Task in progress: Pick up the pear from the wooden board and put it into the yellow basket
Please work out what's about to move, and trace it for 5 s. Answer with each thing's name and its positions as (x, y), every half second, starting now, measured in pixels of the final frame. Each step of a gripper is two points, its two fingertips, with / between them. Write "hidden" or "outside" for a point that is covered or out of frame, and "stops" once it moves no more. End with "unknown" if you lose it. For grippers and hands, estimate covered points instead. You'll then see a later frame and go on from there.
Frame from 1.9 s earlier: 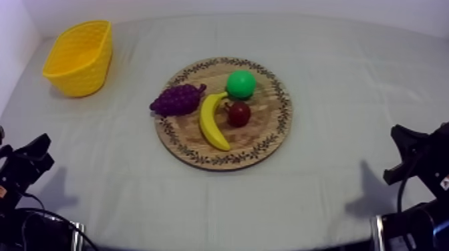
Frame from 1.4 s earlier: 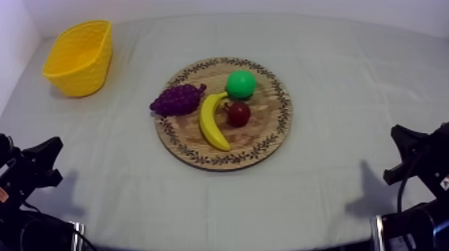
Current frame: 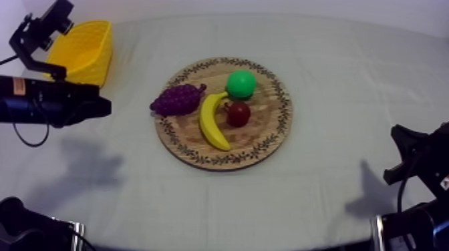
round green fruit: (241, 84) (241, 84) (241, 84) (241, 84) (241, 84) (241, 84) (241, 84) (241, 84) (242, 74) (244, 64) (246, 54)
robot's left gripper: (107, 111)/(107, 111) (157, 80)/(157, 80) (221, 57)/(221, 57) (238, 53)/(240, 53) (226, 53)/(253, 52) (210, 62)/(260, 60) (211, 74)/(258, 74) (219, 83)/(262, 84) (222, 85)/(253, 86) (227, 83)/(257, 85) (223, 56)/(258, 56)

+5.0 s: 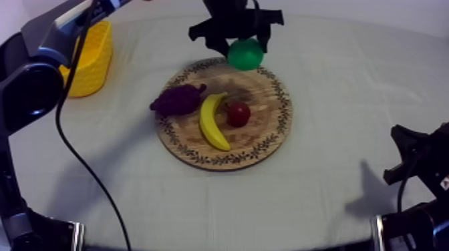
round green fruit: (246, 54) (213, 27) (130, 16) (64, 18) (57, 22) (64, 33) (77, 47) (88, 61) stops
robot's left gripper: (223, 56)/(258, 56) (189, 33)/(226, 30) (113, 26)/(145, 18) (50, 29)/(78, 16) (35, 31)/(60, 18) (55, 40)/(78, 30) (68, 59)/(91, 50) (60, 62)/(93, 48) (55, 55)/(85, 44) (42, 45)/(62, 37) (29, 46)/(31, 46)

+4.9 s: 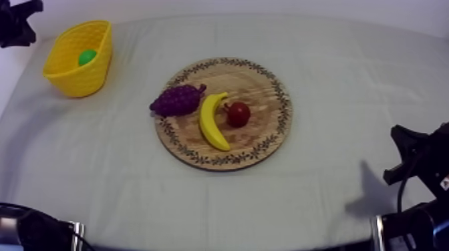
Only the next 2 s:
robot's left gripper: (29, 46)/(33, 44) (32, 56)/(32, 56) (30, 87)/(30, 87) (36, 117)/(36, 117) (48, 140)/(48, 140)

